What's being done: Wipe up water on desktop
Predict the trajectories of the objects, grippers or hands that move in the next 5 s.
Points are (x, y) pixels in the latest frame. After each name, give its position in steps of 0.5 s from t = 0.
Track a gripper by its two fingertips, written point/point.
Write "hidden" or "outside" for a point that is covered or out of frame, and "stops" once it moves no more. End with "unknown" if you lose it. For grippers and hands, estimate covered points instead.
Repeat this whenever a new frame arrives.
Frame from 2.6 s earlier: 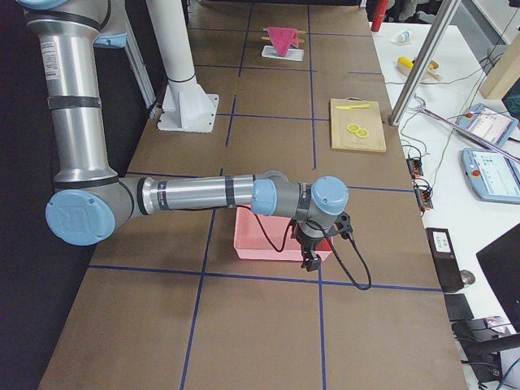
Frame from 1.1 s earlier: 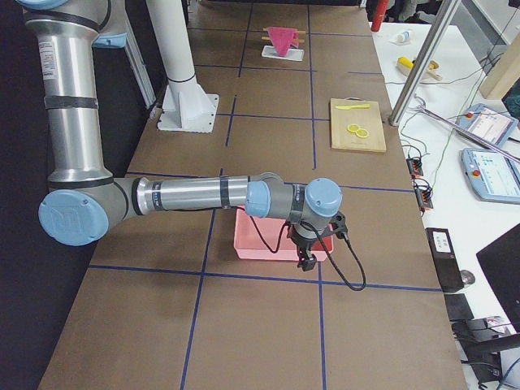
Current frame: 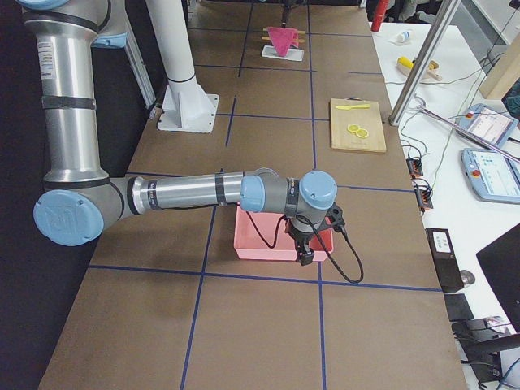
pink cloth: (282, 39) (282, 39) (282, 38) (283, 38) (286, 40) (288, 45) (279, 66) (283, 82) (290, 96) (295, 107) (293, 109)
robot's left gripper: (284, 23)/(282, 30) (284, 27)/(282, 33) (283, 30)/(283, 32) (283, 30)/(283, 31) (285, 28)/(285, 28) (288, 36)/(289, 36) (279, 57)/(279, 57) (284, 71)/(284, 72) (292, 86)/(293, 86) (294, 97)/(295, 98) (294, 101)/(294, 101)
robot's right gripper: (288, 233)/(299, 260) (288, 234)/(298, 260) (288, 233)/(298, 260) (288, 233)/(298, 260) (289, 229)/(300, 255) (290, 222)/(301, 248) (289, 210)/(300, 235) (287, 166)/(297, 188) (288, 135)/(299, 153) (281, 107)/(294, 122) (276, 94)/(289, 107)

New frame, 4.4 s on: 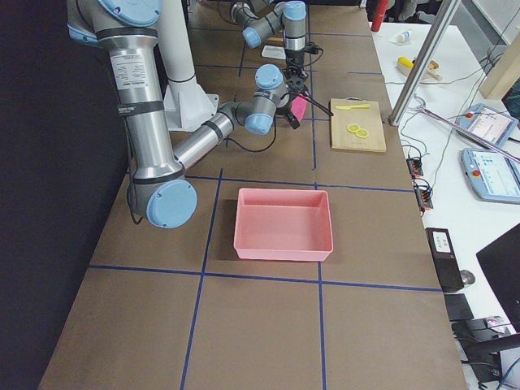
pink cloth: (296, 106) (294, 109) (292, 110) (292, 110) (292, 110) (290, 114) (282, 121) (270, 134) (269, 143) (269, 151) (268, 153)
robot's left gripper: (294, 95)/(295, 95) (294, 101)/(294, 101) (293, 100)/(293, 100) (292, 100)/(293, 100) (292, 100)/(293, 100) (290, 99)/(295, 101) (293, 92)/(300, 94) (299, 62)/(305, 63) (305, 41)/(311, 43) (304, 34)/(311, 36) (303, 32)/(310, 35)
robot's right gripper: (282, 112)/(295, 127) (277, 95)/(290, 108) (274, 95)/(287, 107) (275, 97)/(286, 108) (280, 101)/(286, 107) (284, 106)/(284, 106) (279, 113)/(280, 114) (261, 125)/(261, 125) (260, 123)/(260, 124) (267, 131)/(267, 132) (265, 160)/(264, 161)

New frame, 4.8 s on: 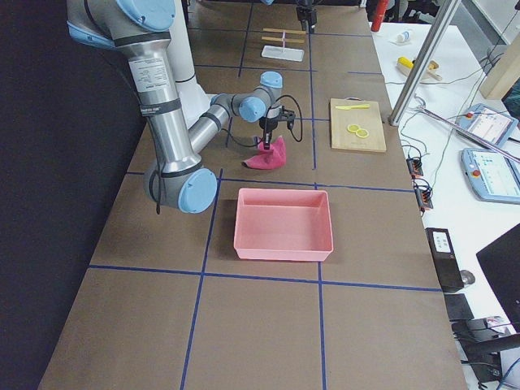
pink cloth: (269, 157) (267, 145) (265, 132) (271, 143) (280, 162) (276, 148) (272, 133) (278, 144) (289, 162) (292, 181) (287, 201)
robot's left gripper: (304, 32)/(311, 35) (302, 29)/(307, 33) (301, 25)/(306, 29) (301, 24)/(306, 29) (301, 24)/(306, 29) (300, 24)/(305, 28) (299, 21)/(304, 27) (299, 19)/(303, 24) stops
robot's right gripper: (266, 150)/(266, 150) (264, 158)/(264, 159) (265, 126)/(265, 127) (275, 132)/(274, 133) (276, 154)/(276, 155) (266, 131)/(265, 132) (266, 119)/(265, 120) (279, 127)/(279, 128) (293, 137)/(292, 138) (285, 183)/(285, 184) (281, 205)/(281, 206)

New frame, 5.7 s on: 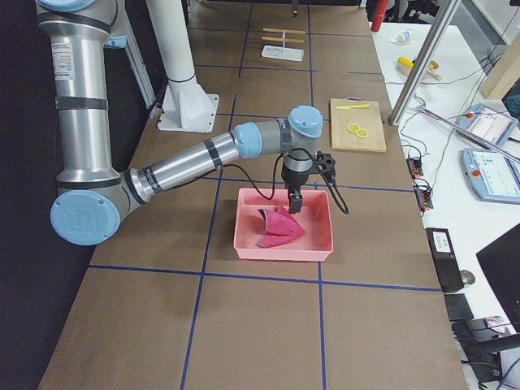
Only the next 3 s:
robot's left gripper: (294, 10)/(294, 18) outside outside outside stops
robot's right gripper: (287, 191)/(291, 213) (288, 212)/(293, 238) (282, 232)/(287, 261) (275, 238)/(280, 267) (272, 240)/(276, 269) stops

